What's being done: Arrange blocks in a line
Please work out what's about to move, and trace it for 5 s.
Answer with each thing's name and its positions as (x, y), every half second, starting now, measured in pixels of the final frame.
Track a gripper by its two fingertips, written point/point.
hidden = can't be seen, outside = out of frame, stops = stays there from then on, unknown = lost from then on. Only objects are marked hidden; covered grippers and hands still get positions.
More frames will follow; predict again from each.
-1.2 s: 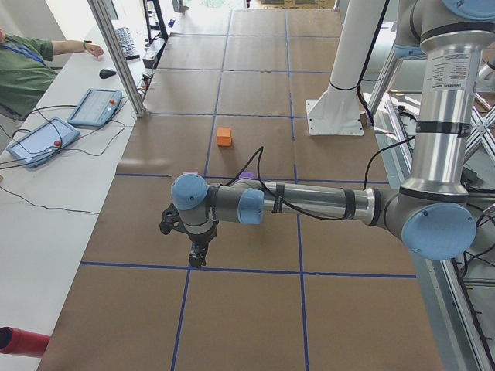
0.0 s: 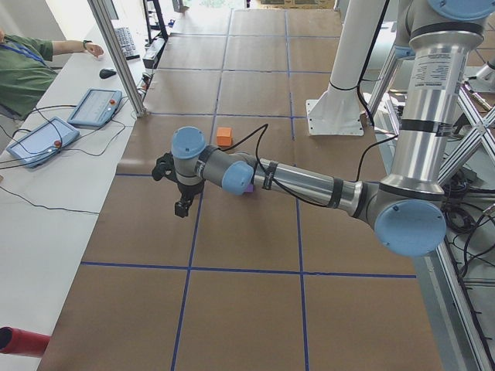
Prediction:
orange block: (224, 137) (224, 137) (224, 137) (224, 137) (222, 141) (219, 144) (217, 148) (216, 168) (216, 177) stops
black robot gripper: (182, 217)/(186, 211) (194, 192)/(197, 185) (205, 166)/(208, 159) (217, 140)/(219, 133) (217, 145)/(218, 136) (216, 150)/(217, 141) (216, 154)/(217, 145) (215, 175)/(216, 165) (208, 187)/(209, 177) (197, 192)/(199, 183) (186, 197)/(188, 189)

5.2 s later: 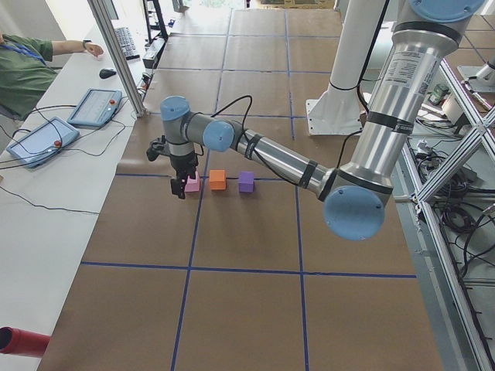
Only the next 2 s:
black robot gripper: (181, 199)/(183, 192) (186, 225)/(189, 219) (191, 252)/(194, 246) (194, 272)/(198, 266) (192, 273)/(196, 267)

